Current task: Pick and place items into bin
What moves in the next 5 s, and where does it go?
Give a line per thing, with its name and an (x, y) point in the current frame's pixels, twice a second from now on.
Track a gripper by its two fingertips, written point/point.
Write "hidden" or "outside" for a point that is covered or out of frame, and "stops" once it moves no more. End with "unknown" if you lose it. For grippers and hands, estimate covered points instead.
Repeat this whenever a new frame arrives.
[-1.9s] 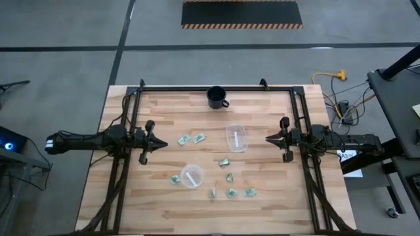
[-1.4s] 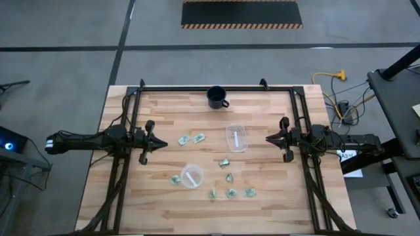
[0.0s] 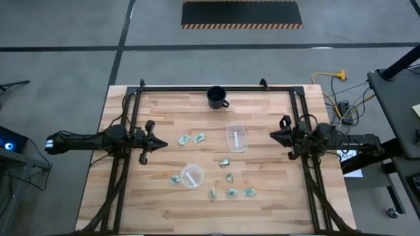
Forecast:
robot's right gripper: (270, 135)/(270, 134) (313, 131)/(313, 130) (349, 134)/(349, 133) (355, 101)/(355, 99) (324, 63)/(325, 62) (303, 101)/(302, 100) (285, 132)/(284, 131) (270, 160)/(270, 159) (259, 186)/(259, 185) (252, 191)/(251, 190) (252, 191)/(252, 190)

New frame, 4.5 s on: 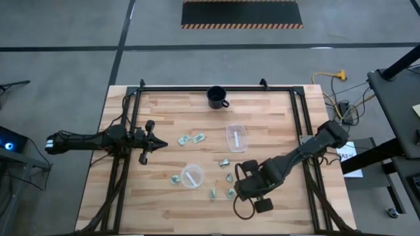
robot's right gripper: (252, 191)/(251, 190) (252, 191)/(252, 190) (255, 188)/(254, 187) (254, 188)/(253, 186) (252, 192)/(249, 183) (250, 196)/(246, 183) (251, 198)/(248, 186) (251, 198)/(248, 187) (250, 194)/(249, 192) (247, 191)/(247, 191) (244, 173)/(244, 173)

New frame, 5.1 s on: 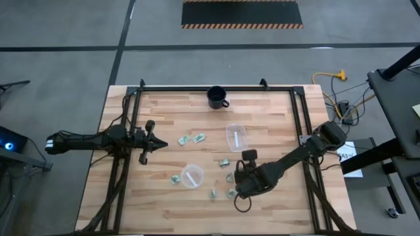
robot's right gripper: (244, 168)/(244, 168) (240, 150)/(240, 150) (240, 145)/(240, 145) (240, 135)/(240, 135) (237, 138)/(237, 138) (238, 132)/(238, 132) (235, 131)/(235, 131) (235, 132)/(235, 131) (236, 133)/(234, 129) (235, 135)/(234, 130) (229, 150)/(228, 141)

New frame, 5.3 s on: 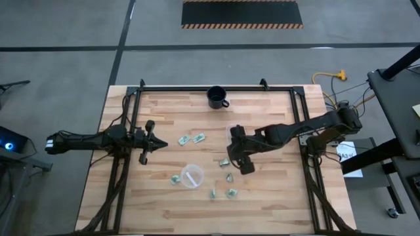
robot's right gripper: (231, 158)/(229, 149) (233, 165)/(230, 155) (232, 178)/(230, 168) (232, 182)/(229, 172) (228, 185)/(225, 176) (228, 184)/(227, 175) (231, 182)/(230, 173) (231, 182)/(229, 173) (232, 182)/(227, 174) stops

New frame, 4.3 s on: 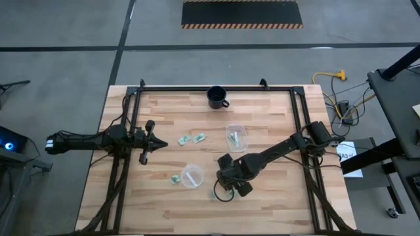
robot's right gripper: (231, 182)/(225, 174) (229, 182)/(224, 175) (229, 182)/(226, 177) (227, 180)/(226, 180) (225, 174)/(225, 174) (227, 157)/(227, 156) (230, 140)/(230, 140) (233, 133)/(233, 133) (235, 133)/(235, 133) (235, 134)/(235, 132) (236, 137)/(237, 131)

